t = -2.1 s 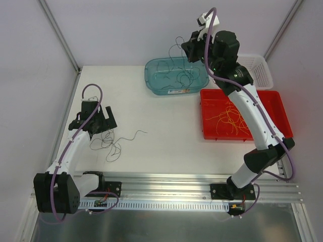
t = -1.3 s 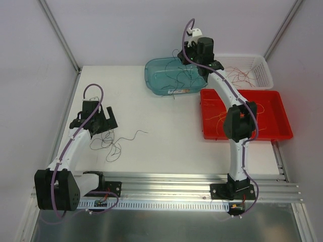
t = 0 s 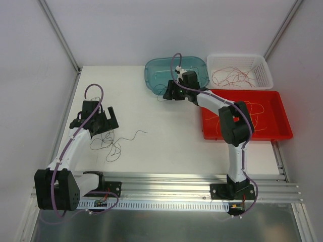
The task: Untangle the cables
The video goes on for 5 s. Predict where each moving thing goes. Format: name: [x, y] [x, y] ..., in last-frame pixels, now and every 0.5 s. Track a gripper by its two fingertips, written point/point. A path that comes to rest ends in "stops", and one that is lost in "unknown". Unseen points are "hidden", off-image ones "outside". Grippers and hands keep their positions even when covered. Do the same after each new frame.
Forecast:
thin black cable: [179, 83] [178, 79] [176, 75] [174, 78] [172, 80] [171, 83] stops
robot's right gripper: [164, 97]/[171, 97] [167, 94]/[167, 94] [175, 64]/[175, 64] [179, 83]/[186, 83] [165, 91]/[171, 90] [162, 95]/[169, 93] [196, 80]/[203, 76] [201, 83]/[205, 79] [203, 79]/[205, 76] [202, 77]/[202, 77] [202, 74]/[202, 74]

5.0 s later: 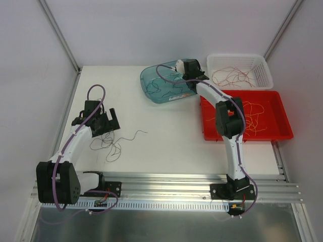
thin black cable: [111, 143] [111, 143] [111, 143] [111, 143] [119, 137] [141, 121] [148, 123] [149, 142] [150, 147] [150, 147] [152, 144]
robot's left gripper: [103, 133]/[119, 127] [103, 132]/[120, 127] [104, 131]/[120, 126] [102, 135]/[118, 129] [120, 144]/[121, 144] [138, 97]/[139, 97] [142, 82]/[143, 82] [136, 111]/[144, 111] [129, 141]/[144, 137] [134, 143]/[144, 139] [135, 141]/[135, 141]
robot's right gripper: [202, 74]/[202, 74] [187, 76]/[187, 75] [176, 87]/[185, 82] [163, 110]/[175, 103] [168, 135]/[180, 128] [183, 131]/[196, 124] [178, 128]/[191, 121] [170, 131]/[183, 126] [166, 140]/[174, 139] [167, 141]/[170, 140] [173, 140]/[173, 140]

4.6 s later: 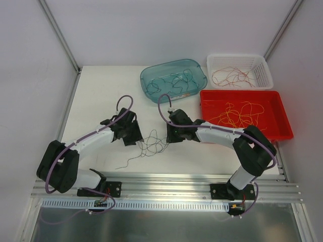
thin black cable: [150, 147] [153, 142] [161, 116] [145, 124] [140, 122] [146, 107] [156, 90] [160, 81] [165, 77] [170, 79] [172, 84]
robot's left gripper: [136, 143]/[143, 140] [131, 138]/[132, 138] [105, 117]/[106, 117] [84, 124]/[85, 124] [85, 119]/[85, 119] [110, 98]/[110, 98] [130, 79]/[130, 79] [144, 57]/[145, 57] [154, 33]/[155, 33] [169, 56]/[169, 56] [164, 80]/[168, 79]
robot's right gripper: [167, 141]/[170, 141] [180, 134]/[180, 134] [222, 104]/[222, 104] [242, 104]/[242, 104] [236, 101]/[236, 101] [216, 84]/[216, 84] [201, 67]/[201, 67] [191, 71]/[202, 73] [214, 89]/[228, 90] [217, 126]/[230, 127] [217, 132]/[230, 133]

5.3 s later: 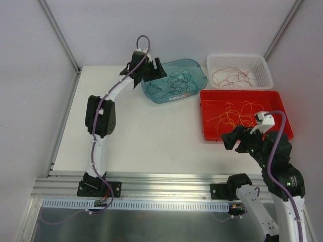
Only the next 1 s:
robot's left gripper: [156, 78]/[167, 75] [128, 79]/[145, 76] [83, 125]/[102, 121]
robot's right gripper: [223, 134]/[237, 134] [249, 139]/[273, 141] [269, 156]/[294, 163]

